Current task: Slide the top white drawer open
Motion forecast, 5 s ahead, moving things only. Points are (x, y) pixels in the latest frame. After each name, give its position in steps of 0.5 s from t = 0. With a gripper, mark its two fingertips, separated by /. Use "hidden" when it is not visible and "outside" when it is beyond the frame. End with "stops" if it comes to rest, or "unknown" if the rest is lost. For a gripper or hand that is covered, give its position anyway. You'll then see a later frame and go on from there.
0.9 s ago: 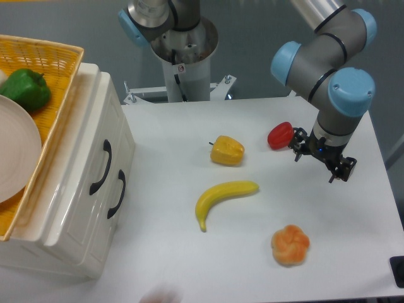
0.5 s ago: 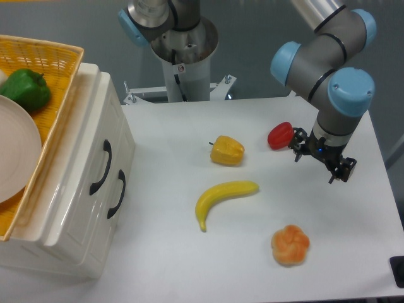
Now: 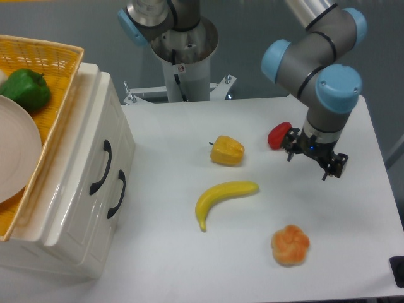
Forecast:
top white drawer: (85, 165) (85, 165) (85, 165) (85, 165) (85, 165) (85, 165) (84, 165) (83, 165) (86, 166) (91, 167) (100, 169)
gripper: (323, 175)/(291, 158) (296, 178)/(261, 165) (251, 183)/(214, 181) (183, 182)/(146, 177) (163, 175)/(125, 168) (146, 172)/(108, 164) (139, 171)/(101, 162) (140, 173)/(102, 164) (142, 176)/(105, 168) (162, 179)/(124, 172) (184, 181)/(146, 177)

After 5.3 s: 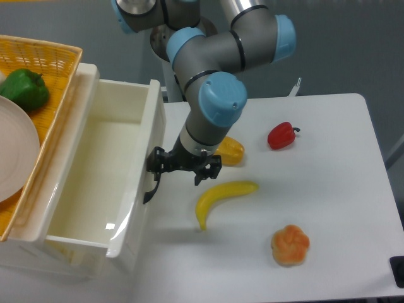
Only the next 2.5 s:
top white drawer: (105, 170) (113, 172) (118, 172) stops
gripper: (195, 181)/(159, 177) (210, 183)/(174, 180) (219, 185)/(184, 182) (214, 188)/(180, 184) (232, 191)/(196, 187) (293, 183)/(255, 182)

